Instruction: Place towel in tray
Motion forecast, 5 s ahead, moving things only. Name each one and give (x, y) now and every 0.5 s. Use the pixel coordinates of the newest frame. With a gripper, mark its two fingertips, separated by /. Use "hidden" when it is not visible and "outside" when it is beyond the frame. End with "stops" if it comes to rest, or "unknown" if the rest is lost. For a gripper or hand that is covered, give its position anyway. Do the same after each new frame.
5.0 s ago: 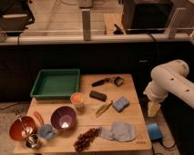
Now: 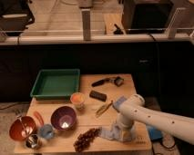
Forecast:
gray towel: (119, 133) (117, 131) (115, 130) (113, 129) (111, 128) (109, 127) (107, 125) (105, 124) (103, 123) (101, 122) (99, 121)
robot's right gripper: (122, 138)/(114, 123) (119, 132)/(117, 128) (118, 130)/(117, 128) (116, 130)/(114, 126) (114, 129)/(111, 124) (111, 125)/(109, 122) (107, 120)/(106, 118) (103, 119)/(100, 114) (101, 121)/(93, 109) (96, 115)/(95, 113) (97, 113)/(96, 112)

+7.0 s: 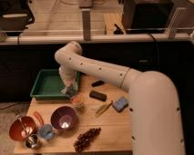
gray towel: (70, 89) (62, 89) (60, 89) (58, 88) (57, 88) (62, 90) (64, 90) stops
robot's right gripper: (66, 85)/(65, 84) (59, 84)/(58, 84) (55, 82)/(54, 81) (54, 83)/(50, 79) (60, 88)/(47, 76) (64, 88)/(49, 75) (65, 86)/(49, 75) stops

